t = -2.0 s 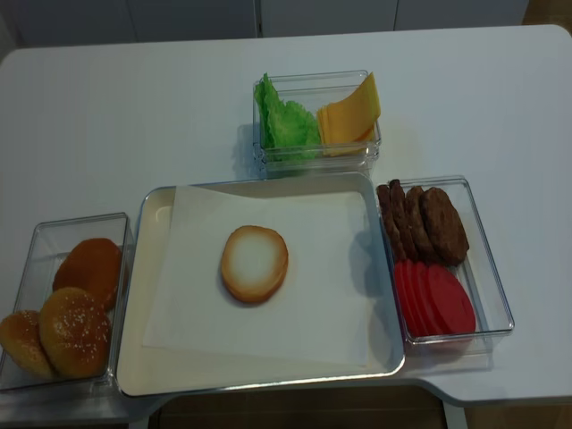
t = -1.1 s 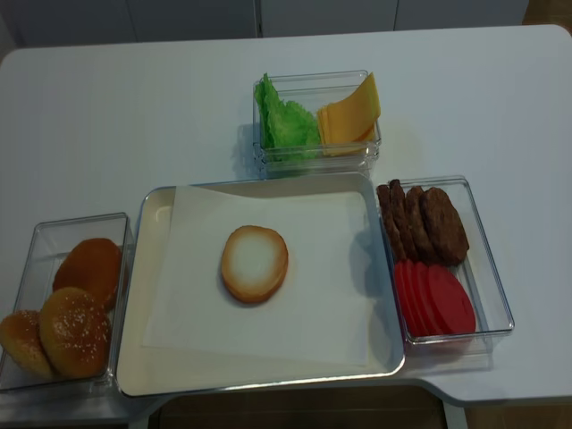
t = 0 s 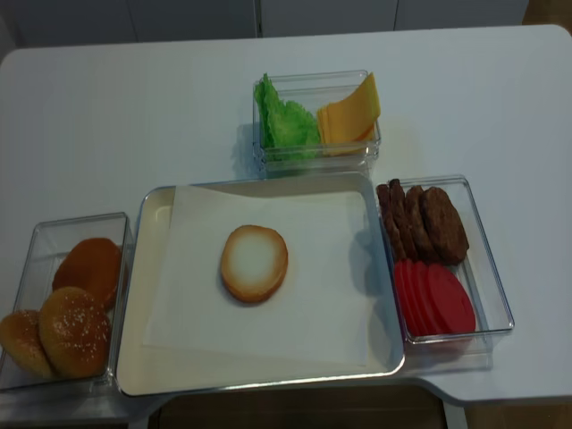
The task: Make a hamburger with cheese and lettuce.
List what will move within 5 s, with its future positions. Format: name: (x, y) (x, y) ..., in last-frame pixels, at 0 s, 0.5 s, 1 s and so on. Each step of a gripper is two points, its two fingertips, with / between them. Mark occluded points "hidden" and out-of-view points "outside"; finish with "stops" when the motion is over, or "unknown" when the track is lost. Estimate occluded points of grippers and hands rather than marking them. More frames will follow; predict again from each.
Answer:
black robot gripper: outside outside outside (461, 69)/(491, 76) (354, 62)/(384, 67) (283, 80)/(309, 82) (265, 84)/(292, 87) (261, 92)/(287, 95) (264, 101)/(289, 103) (266, 106)/(279, 107) (267, 102)/(273, 103)

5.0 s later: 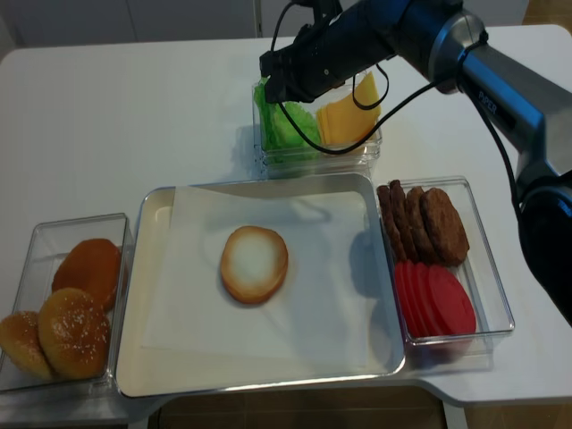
green lettuce leaf: (269, 114) (273, 99) (294, 69) (318, 122) (319, 216) (292, 234) (286, 235) (293, 221) (294, 232) (288, 238) (279, 245)
black robot gripper: (267, 101)/(273, 102) (267, 72)/(273, 73) (287, 28)/(294, 29) (314, 79)/(321, 80) (315, 181)/(322, 182) (287, 207)/(294, 208) (284, 209)/(291, 210) (288, 202)/(295, 202) (288, 213)/(295, 214) (279, 213)/(286, 214) (265, 220)/(273, 220)

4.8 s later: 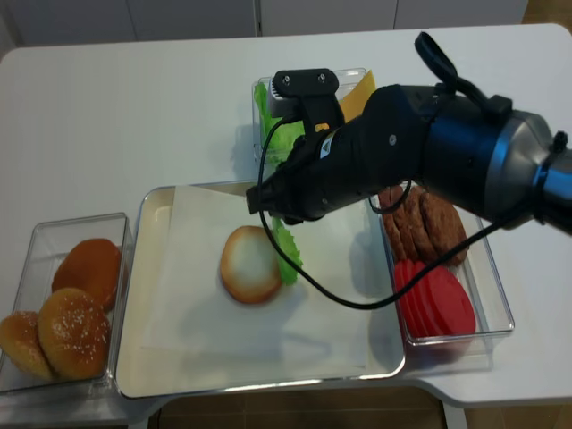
green lettuce leaf: (282, 243) (272, 249) (269, 252) (265, 254) (259, 257) stops
black robot gripper: (271, 215)/(278, 216) (254, 228)/(262, 229) (248, 231)/(255, 232) (243, 233)/(253, 235) (238, 234)/(256, 241) (244, 225)/(267, 232) (312, 195)/(341, 198) (445, 158)/(481, 159) (530, 171)/(562, 176) (560, 239)/(570, 247) outside

